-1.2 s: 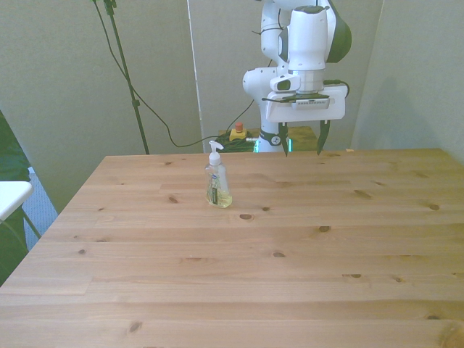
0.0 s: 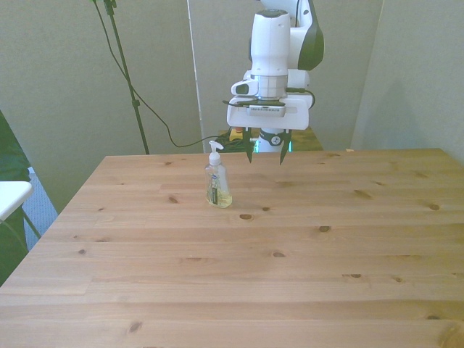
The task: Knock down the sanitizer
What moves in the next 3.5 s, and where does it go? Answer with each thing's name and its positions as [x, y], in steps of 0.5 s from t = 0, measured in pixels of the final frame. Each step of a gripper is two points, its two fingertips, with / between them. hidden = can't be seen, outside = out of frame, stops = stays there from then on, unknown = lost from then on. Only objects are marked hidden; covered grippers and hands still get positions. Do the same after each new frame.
clear sanitizer pump bottle: [218, 181] [218, 181] [218, 181] [208, 191] [190, 207] [180, 217] stops
robot gripper: [251, 163]/[281, 165] [244, 168]/[262, 169] [237, 173]/[244, 173] [230, 178]/[233, 178] [224, 183]/[226, 183] [233, 181]/[236, 181] [248, 170]/[258, 171] [252, 162]/[276, 163]

